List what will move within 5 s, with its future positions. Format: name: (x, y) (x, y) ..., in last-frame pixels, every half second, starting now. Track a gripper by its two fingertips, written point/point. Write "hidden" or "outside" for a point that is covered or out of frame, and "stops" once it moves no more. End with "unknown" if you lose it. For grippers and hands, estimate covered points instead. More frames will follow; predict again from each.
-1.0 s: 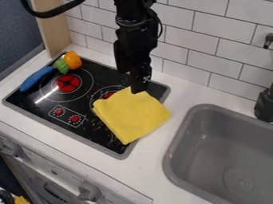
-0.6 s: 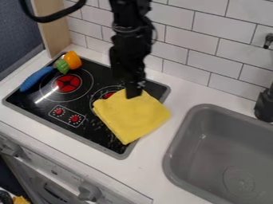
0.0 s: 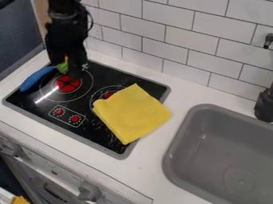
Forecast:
blue-handled metal spoon: (43, 74) (43, 74) (43, 74) (43, 74) (62, 67) (85, 59) (109, 51) (124, 57) (133, 74) (135, 82) (137, 84)
orange toy carrot with green top: (69, 62) (69, 62) (69, 62) (69, 62) (75, 70) (83, 80) (91, 90) (94, 94) stops
black robot gripper: (74, 80)/(55, 65) (64, 81)/(47, 68) (54, 82)/(39, 72) (43, 83)/(31, 76) (58, 77)/(49, 70) (78, 68)/(73, 61) (99, 59)/(97, 53) (108, 63)/(110, 57) (110, 75)/(116, 69) (115, 81)/(121, 75) (113, 84)/(123, 75)

